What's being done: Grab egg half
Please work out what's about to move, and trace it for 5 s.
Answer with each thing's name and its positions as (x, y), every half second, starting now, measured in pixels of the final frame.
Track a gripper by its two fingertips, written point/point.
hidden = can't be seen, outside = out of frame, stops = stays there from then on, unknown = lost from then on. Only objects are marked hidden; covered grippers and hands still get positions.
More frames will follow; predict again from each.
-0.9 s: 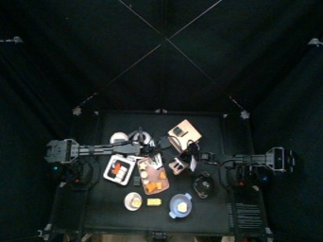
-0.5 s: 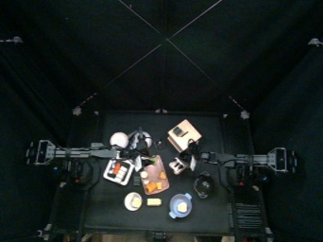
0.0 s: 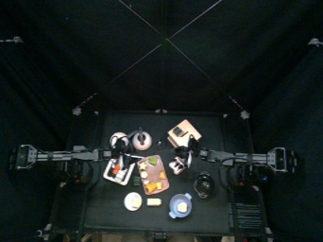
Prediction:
robot's left gripper: (138, 151)/(140, 161) (132, 152)/(133, 162) (129, 153)/(130, 163) (129, 153)/(130, 163) (128, 153)/(129, 163) (124, 151)/(125, 161) (124, 151)/(125, 161) (122, 145)/(125, 153) stops
robot's right gripper: (171, 153)/(171, 152) (150, 168)/(151, 167) (149, 178)/(150, 175) (144, 184)/(147, 174) (141, 182)/(144, 171) (142, 180)/(146, 170) (143, 175)/(148, 164) (140, 178)/(145, 168) (140, 179)/(145, 169) stops

